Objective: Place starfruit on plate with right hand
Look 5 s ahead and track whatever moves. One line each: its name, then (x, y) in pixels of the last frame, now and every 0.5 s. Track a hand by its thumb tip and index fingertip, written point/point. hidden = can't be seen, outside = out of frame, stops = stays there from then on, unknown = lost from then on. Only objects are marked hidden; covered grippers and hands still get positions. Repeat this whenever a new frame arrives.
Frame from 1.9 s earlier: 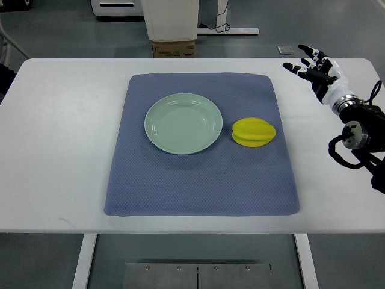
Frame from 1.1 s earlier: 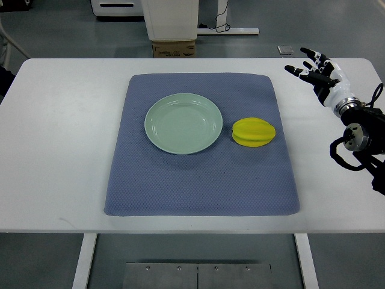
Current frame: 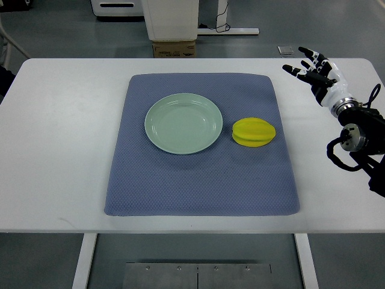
yellow starfruit: (253, 132) (253, 132) (253, 132) (253, 132) (253, 132) (253, 132) (253, 132) (252, 133) (249, 140) (249, 137) (264, 113)
black and white robot hand: (283, 67)/(299, 48) (286, 56)/(306, 32) (275, 67)/(292, 42) (249, 98)/(259, 64) (256, 136)/(257, 99) (256, 149)/(253, 112) (244, 148)/(240, 111) (242, 156)/(235, 122) (237, 148)/(232, 123) (237, 143)/(233, 119) (251, 119)/(248, 94)

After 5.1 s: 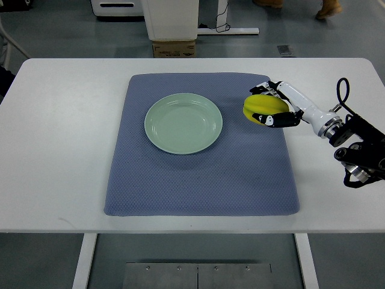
yellow starfruit: (266, 110) (245, 98) (220, 89) (192, 97) (206, 109) (207, 117) (203, 116) (200, 115) stops
black and white robot hand: (253, 116)/(250, 91) (233, 104)/(229, 79) (207, 95)/(204, 69) (180, 103)/(175, 78) (194, 115)/(190, 92) (194, 120)/(190, 96) (186, 107)/(183, 75) (178, 93)/(176, 55) (206, 54)/(222, 18) (265, 34)/(292, 3) (323, 33)/(352, 5)

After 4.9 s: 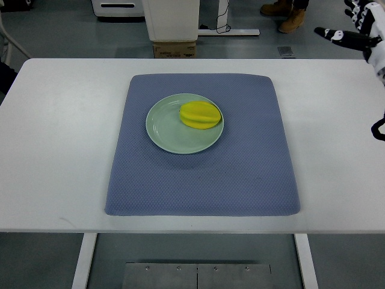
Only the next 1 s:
black and white robot hand: (315, 30)/(345, 2) (355, 44)/(378, 18) (350, 67)/(370, 50)

